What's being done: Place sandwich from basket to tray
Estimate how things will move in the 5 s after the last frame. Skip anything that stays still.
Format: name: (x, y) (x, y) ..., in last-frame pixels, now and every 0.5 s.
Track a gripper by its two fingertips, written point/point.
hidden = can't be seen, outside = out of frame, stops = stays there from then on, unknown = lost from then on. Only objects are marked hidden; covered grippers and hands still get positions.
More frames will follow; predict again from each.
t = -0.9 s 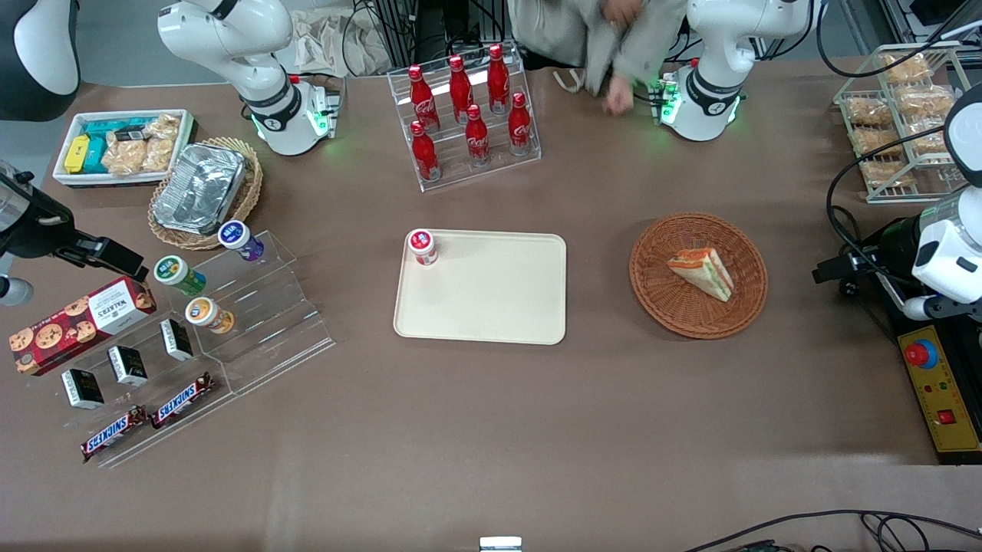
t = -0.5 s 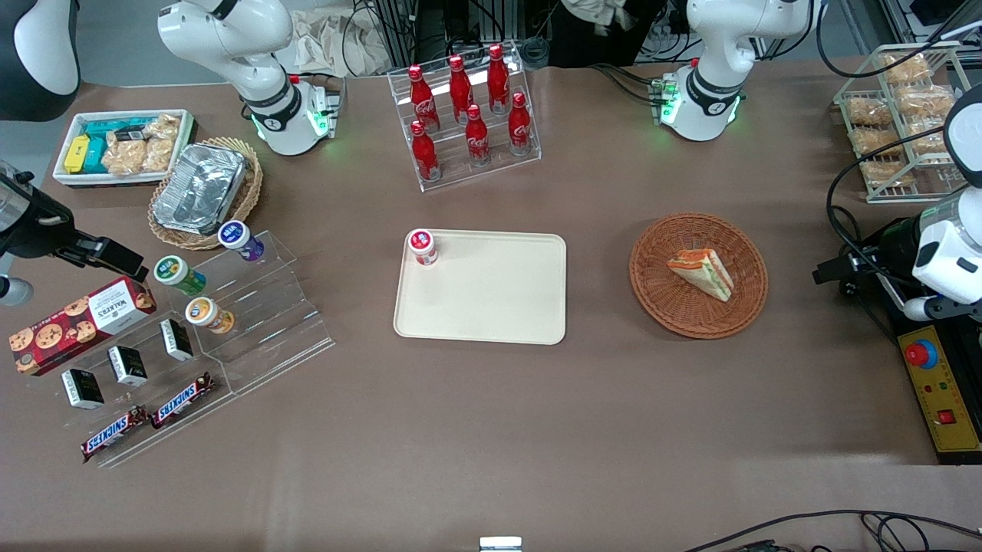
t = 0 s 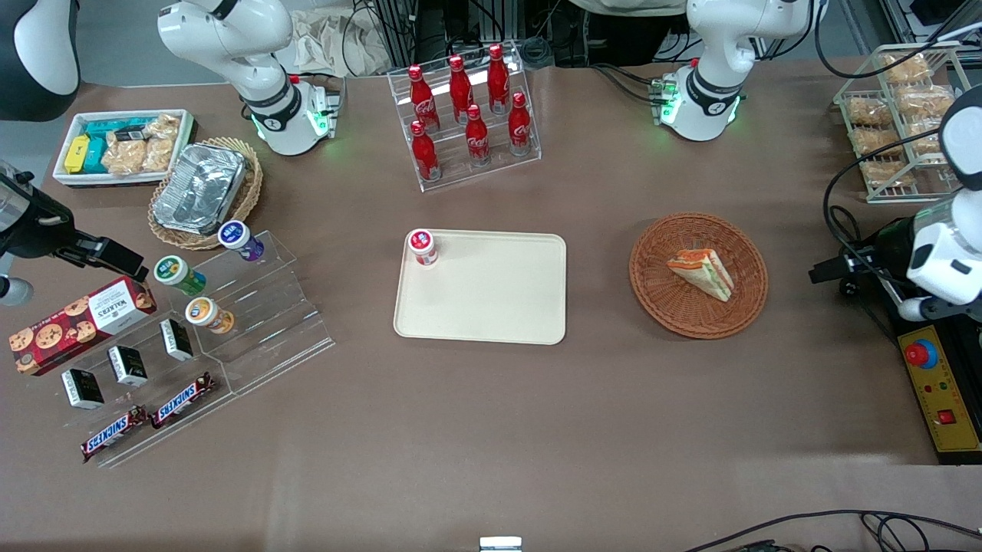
wrapped triangular sandwich: (703, 273) (703, 273) (703, 273) (703, 273) (703, 273) (703, 273) (703, 273) (705, 268) (740, 262) (762, 258) (737, 265)
gripper: (812, 278)/(859, 267) (766, 277)/(806, 266) (736, 267)/(772, 255) (721, 264)/(750, 246) (705, 271)/(730, 248) (701, 277)/(724, 254) (701, 277)/(717, 260) (704, 271)/(710, 265) (748, 264)/(753, 259) (774, 251)/(780, 247) (742, 258)/(749, 256)

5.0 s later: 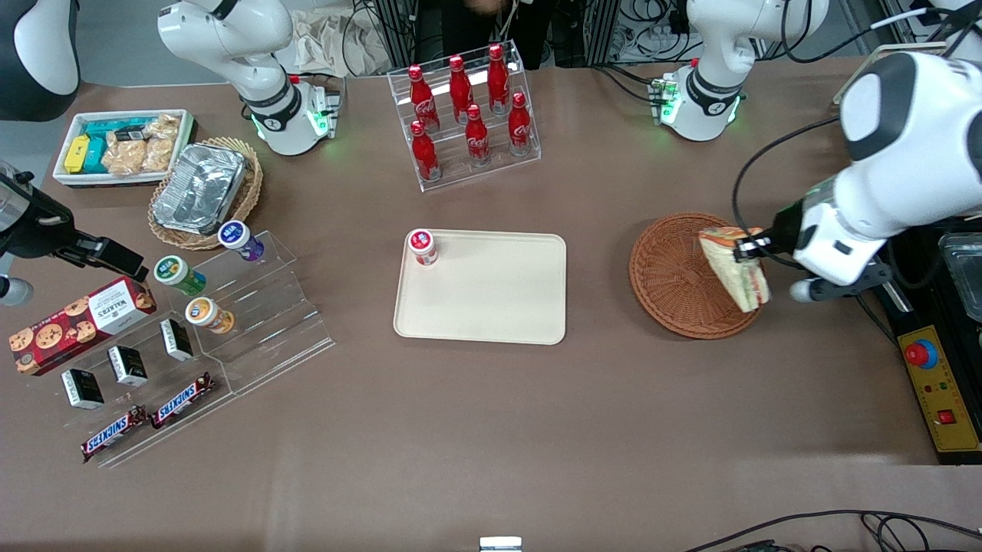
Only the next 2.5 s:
wrapped triangular sandwich: (735, 265) (667, 284) (598, 305) (548, 305) stops
gripper: (739, 258)/(746, 256) (663, 269)/(671, 269) (589, 290)/(596, 291) (535, 289)/(542, 290) (539, 293)/(557, 296) (590, 293)/(636, 297)

